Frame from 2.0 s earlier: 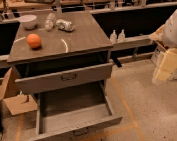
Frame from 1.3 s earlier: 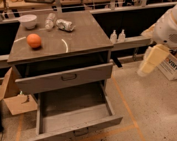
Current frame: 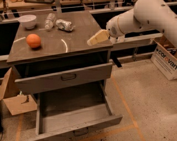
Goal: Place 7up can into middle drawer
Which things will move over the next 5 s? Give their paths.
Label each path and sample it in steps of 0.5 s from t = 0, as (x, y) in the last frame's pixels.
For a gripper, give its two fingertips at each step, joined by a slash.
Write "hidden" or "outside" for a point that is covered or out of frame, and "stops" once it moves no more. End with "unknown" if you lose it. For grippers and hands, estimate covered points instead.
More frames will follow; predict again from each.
robot gripper with yellow fingers: (88, 43)/(107, 23) (87, 43)/(105, 24) (79, 43)/(97, 24) (73, 41)/(89, 23) (68, 38)/(84, 23) (65, 36)/(80, 22) (62, 33)/(76, 21) (61, 32)/(74, 21) (59, 30)/(71, 22) (61, 28)/(67, 22) (64, 29)/(68, 23)

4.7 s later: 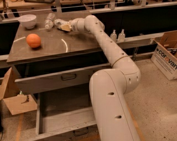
dented silver 7up can: (63, 25) (67, 27) (72, 29) (75, 32) (76, 33) (76, 34) (74, 37) (72, 42) (69, 52) (70, 70) (71, 77)
robot gripper with yellow fingers: (61, 27)/(65, 22) (66, 29)/(70, 24) (71, 31)/(75, 26) (75, 34)/(78, 28) (76, 35)/(79, 29) (77, 36)/(79, 30) (76, 39)/(78, 32) (74, 45)/(76, 37) (72, 55)/(74, 47) (73, 72)/(74, 63) (73, 79)/(74, 71)

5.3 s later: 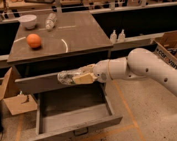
dented silver 7up can: (71, 77) (69, 87) (65, 96) (65, 100) (65, 104) (66, 107) (66, 110) (67, 111) (68, 111) (73, 112) (77, 114)
robot gripper with yellow fingers: (73, 80)/(74, 71) (71, 90)/(72, 81) (67, 99)/(68, 90) (67, 103)/(67, 94) (67, 106)/(67, 98) (68, 110)/(67, 101) (69, 113)/(67, 105) (69, 113)/(68, 105) (69, 113)/(69, 105) (70, 114)/(73, 101) (75, 111)/(77, 100)

